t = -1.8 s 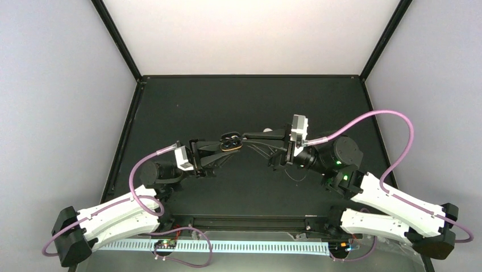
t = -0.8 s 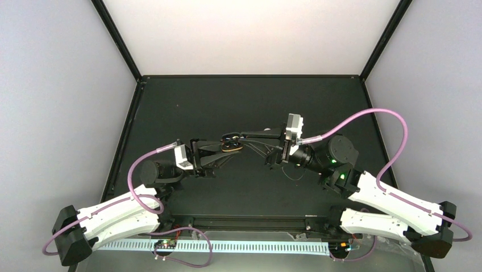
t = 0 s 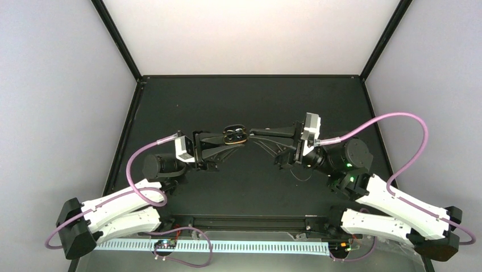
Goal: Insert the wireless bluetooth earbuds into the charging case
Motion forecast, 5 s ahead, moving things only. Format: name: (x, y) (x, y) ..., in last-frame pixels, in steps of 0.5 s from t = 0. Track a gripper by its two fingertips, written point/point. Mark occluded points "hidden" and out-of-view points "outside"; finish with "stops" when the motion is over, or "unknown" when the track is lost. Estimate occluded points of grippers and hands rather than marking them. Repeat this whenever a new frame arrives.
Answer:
black charging case with gold rim: (235, 135) (231, 131) (239, 135) (247, 140) (249, 145) (250, 149) (251, 148) (250, 146) (250, 144) (247, 140) (244, 135)
black earbud: (251, 135) (271, 135) (268, 144) (265, 152) (262, 151) (260, 150) (260, 150) (260, 147) (259, 144) (256, 139) (253, 134)
left gripper: (240, 136)/(244, 144) (236, 133)/(241, 141) (242, 136)/(247, 146) (249, 140)/(253, 152) (251, 144)/(254, 156) (252, 147)/(255, 160) (252, 147)/(256, 160) (253, 145)/(256, 158) (253, 144)/(256, 155) (250, 141)/(254, 151) (248, 137)/(252, 146)
right gripper: (250, 131)/(249, 137) (270, 132)/(268, 138) (267, 141)/(265, 147) (264, 149)/(261, 156) (262, 148)/(260, 155) (261, 147)/(259, 153) (261, 147)/(259, 153) (261, 144)/(259, 151) (260, 141)/(259, 148) (257, 136)/(256, 143) (254, 131)/(253, 137)

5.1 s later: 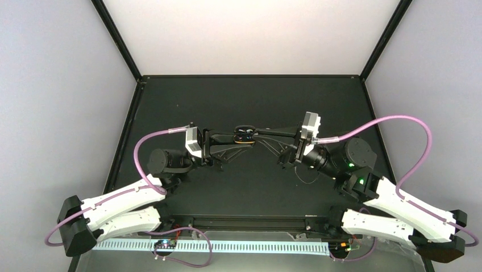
black charging case with gold rim: (244, 135) (242, 130) (241, 128) (240, 127) (239, 126) (237, 126) stops
black earbud: (252, 133) (248, 128) (246, 125) (245, 125) (243, 126) (241, 126) stops
left gripper: (248, 136)/(252, 145) (246, 133)/(251, 140) (245, 131)/(251, 137) (244, 130)/(250, 136) (242, 129)/(248, 135) (240, 128)/(246, 135) stops
right gripper: (254, 131)/(253, 136) (251, 125)/(250, 130) (249, 123)/(248, 128) (252, 120)/(249, 126) (265, 115)/(255, 126) (271, 109)/(258, 126) (256, 107)/(242, 125) (251, 111)/(241, 124) (247, 115)/(240, 125) stops

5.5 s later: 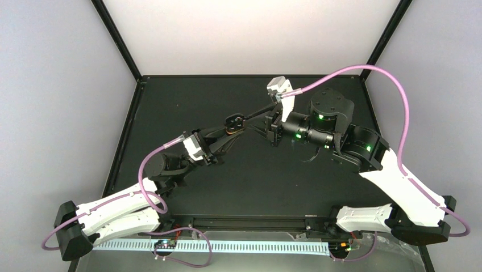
black charging case with gold rim: (234, 124) (234, 122) (233, 120) (234, 119) (236, 122) (236, 122) (236, 122) (237, 120) (238, 114) (239, 108) (240, 106)
black earbud: (238, 124) (238, 122) (237, 120) (238, 119) (240, 122) (240, 122) (240, 122) (241, 120) (241, 114) (242, 108) hidden
left gripper: (237, 125)/(243, 131) (236, 124)/(242, 129) (235, 121)/(241, 127) (236, 121)/(243, 126) (239, 124)/(246, 129) (239, 124)/(246, 129) (239, 124)/(246, 129) (239, 122)/(246, 127) (239, 115)/(246, 120) (240, 109)/(247, 114) (240, 106)/(247, 110)
right gripper: (244, 118)/(243, 122) (243, 117)/(243, 121) (245, 115)/(245, 119) (245, 114)/(243, 119) (250, 112)/(243, 119) (245, 116)/(243, 121) (245, 116)/(245, 120) (246, 114)/(246, 118) (245, 109)/(245, 112) (246, 104)/(246, 108) (238, 102)/(237, 107)

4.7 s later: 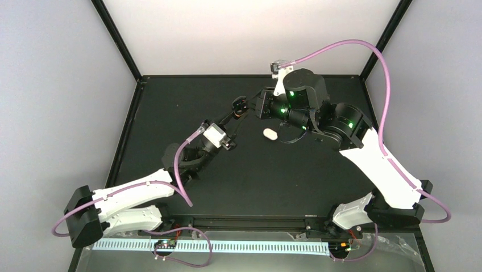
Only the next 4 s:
black charging case with gold rim: (240, 107) (240, 110) (240, 132) (240, 154) (246, 156) (239, 136) (237, 130) (238, 143) (237, 145)
black earbud: (242, 107) hidden hidden (245, 157) (252, 162) hidden hidden hidden hidden
left gripper: (240, 107)/(248, 112) (240, 110)/(247, 114) (241, 132)/(246, 139) (242, 154)/(246, 165) (247, 155)/(251, 165) (241, 134)/(244, 142) (239, 128)/(241, 134) (240, 136)/(241, 145) (236, 132)/(241, 145)
right gripper: (246, 102)/(246, 106) (236, 103)/(235, 109) (247, 110)/(250, 116) (258, 116)/(266, 122) (262, 127)/(253, 140) (272, 138)/(271, 146) (279, 146)/(282, 151) (283, 147)/(286, 151) (287, 147)/(290, 152)

